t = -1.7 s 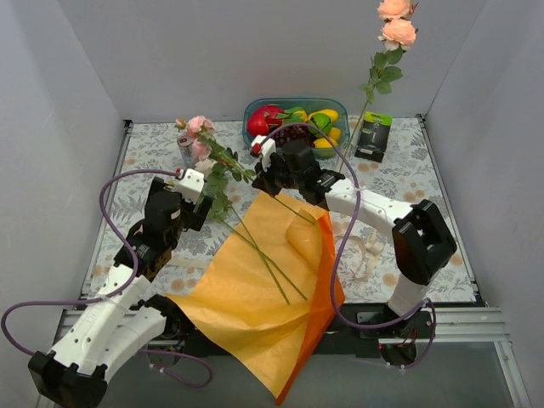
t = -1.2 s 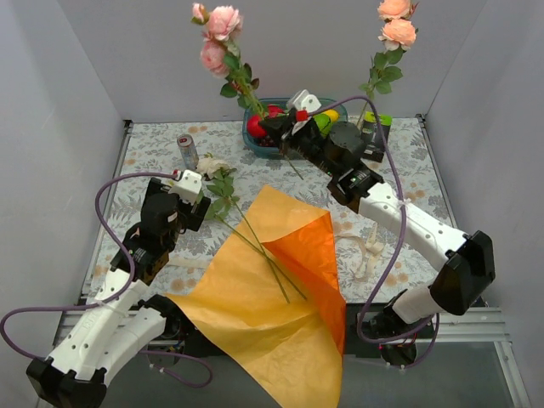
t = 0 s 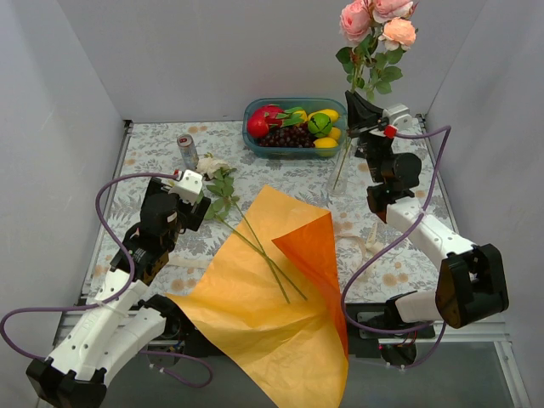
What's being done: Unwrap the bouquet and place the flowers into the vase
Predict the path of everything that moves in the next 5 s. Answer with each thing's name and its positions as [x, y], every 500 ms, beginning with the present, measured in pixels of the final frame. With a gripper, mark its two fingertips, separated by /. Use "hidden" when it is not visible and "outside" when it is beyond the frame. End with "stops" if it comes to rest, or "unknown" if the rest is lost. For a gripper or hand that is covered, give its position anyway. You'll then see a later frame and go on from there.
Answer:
pink rose stem: [367, 51] [363, 58] [362, 59] [366, 51] [361, 52] [356, 62] [353, 81] [355, 98] [355, 113] [355, 126] [355, 126]
robot's right gripper: [351, 89]/[351, 89] [347, 95]/[347, 95] [346, 96]/[346, 96] [352, 84]/[352, 84] [347, 88]/[347, 88] [343, 101]/[343, 101] [341, 116]/[348, 114] [343, 125]/[356, 120] [347, 126]/[369, 120] [322, 178]/[342, 170] [260, 189]/[268, 178]

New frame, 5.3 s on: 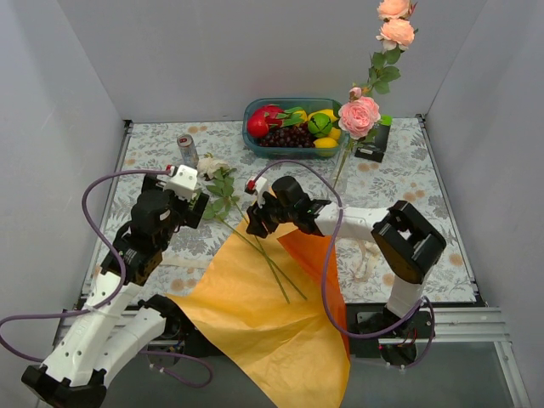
pink rose stem: [355, 126] [355, 126] [355, 126] [355, 126] [355, 126] [355, 126] [355, 126] [355, 126] [355, 126] [351, 125] [344, 122]
white rose stem: [235, 209] [234, 209] [227, 203] [216, 173] [283, 98] [343, 54] [377, 58] [401, 61] [403, 61] [388, 60] [372, 54]
robot's left gripper: [161, 187]/[196, 200] [159, 188]/[194, 201] [156, 188]/[191, 201] [150, 183]/[187, 195] [148, 181]/[186, 194] [150, 181]/[188, 194] [153, 181]/[190, 194] [154, 181]/[191, 195] [155, 182]/[191, 196] [158, 190]/[192, 204] [165, 192]/[197, 207]
robot's right gripper: [247, 230]/[254, 220] [245, 236]/[253, 226] [247, 229]/[247, 229] [225, 187]/[225, 187] [250, 94]/[250, 94] [344, 35]/[344, 35] [371, 73]/[371, 73] [398, 90]/[398, 90] [400, 90]/[400, 90] [378, 95]/[378, 95] [369, 82]/[369, 82]

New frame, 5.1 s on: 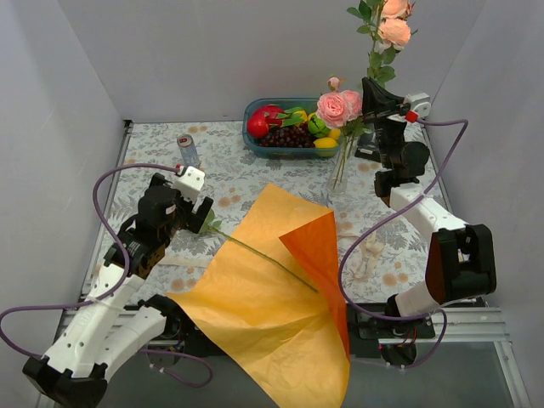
pink rose stem: [342, 121] [342, 121] [342, 121] [342, 121] [344, 124] [347, 130] [349, 136] [335, 116] stops
white rose stem: [369, 53] [368, 51] [368, 50] [368, 49] [368, 52] [370, 64] [372, 76] [366, 79] [358, 81] [364, 80] [363, 81]
peach rose stem: [380, 72] [380, 72] [380, 72] [380, 72] [381, 73] [388, 78] [395, 83] [394, 79] stops
robot's left gripper: [166, 192]/[199, 207] [168, 191]/[200, 207] [171, 191]/[202, 207] [171, 190]/[202, 206] [171, 189]/[202, 206] [173, 188]/[203, 205] [172, 183]/[204, 199] [172, 181]/[204, 198] [172, 181]/[204, 198] [168, 179]/[202, 193] [143, 167]/[184, 180]
robot's right gripper: [368, 77]/[368, 77] [367, 76]/[367, 76] [369, 69]/[369, 69] [370, 67]/[370, 67] [367, 71]/[367, 71] [368, 100]/[368, 100] [362, 115]/[364, 115] [355, 116]/[362, 114] [369, 109]/[385, 103] [289, 148]/[307, 123] [240, 231]/[247, 211]

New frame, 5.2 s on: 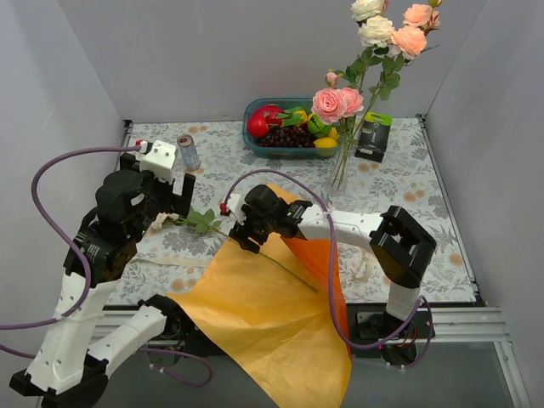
cream rose stem: [219, 238] [219, 238] [219, 239] [218, 239] [207, 219] [286, 105] [364, 54] [374, 57] [378, 56] [375, 54] [380, 51]
robot's left gripper: [151, 172]/[190, 185] [155, 185]/[192, 197] [152, 187]/[189, 199] [147, 186]/[186, 196] [144, 185]/[184, 196] [129, 156]/[173, 166] [142, 156]/[183, 168] [148, 154]/[188, 166] [154, 151]/[193, 164] [157, 150]/[195, 163] [159, 153]/[197, 166]
robot's right gripper: [242, 246]/[249, 229] [239, 249]/[244, 238] [240, 243]/[240, 243] [236, 245]/[239, 239] [231, 234]/[231, 234] [280, 66]/[280, 66] [357, 88]/[357, 88] [376, 84]/[376, 84] [380, 80]/[380, 80] [372, 80]/[372, 80] [375, 72]/[375, 72]

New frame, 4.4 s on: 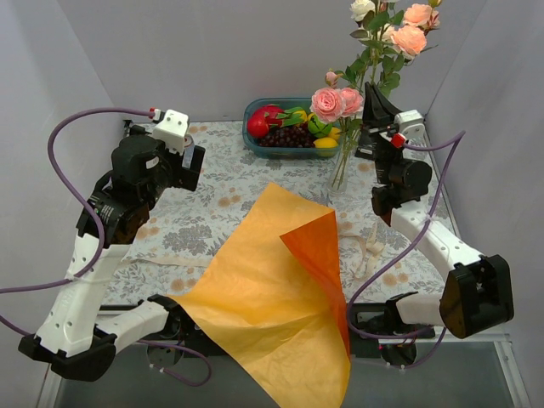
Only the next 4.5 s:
white rose stem: [362, 81] [362, 81] [362, 81] [362, 81] [363, 83] [373, 84] stops
cream rose stem: [374, 54] [380, 51] [377, 51] [363, 62] [351, 76] [350, 85] [353, 86] stops
peach rose stem: [393, 78] [393, 78] [393, 78] [391, 78] [394, 84] [399, 93] [399, 88] [399, 82] stops
robot's left gripper: [156, 150]/[195, 163] [159, 153]/[197, 166] [160, 153]/[198, 166] [163, 153]/[201, 166] [164, 153]/[201, 166] [165, 152]/[202, 166] [166, 152]/[203, 166] [167, 149]/[204, 162] [167, 145]/[205, 159] [175, 145]/[212, 158]
robot's right gripper: [371, 81]/[371, 81] [375, 72]/[375, 72] [374, 73]/[374, 73] [364, 92]/[364, 92] [355, 111]/[355, 111] [349, 124]/[349, 124] [344, 130]/[352, 127] [341, 132]/[363, 124] [345, 147]/[374, 136] [301, 188]/[327, 177]

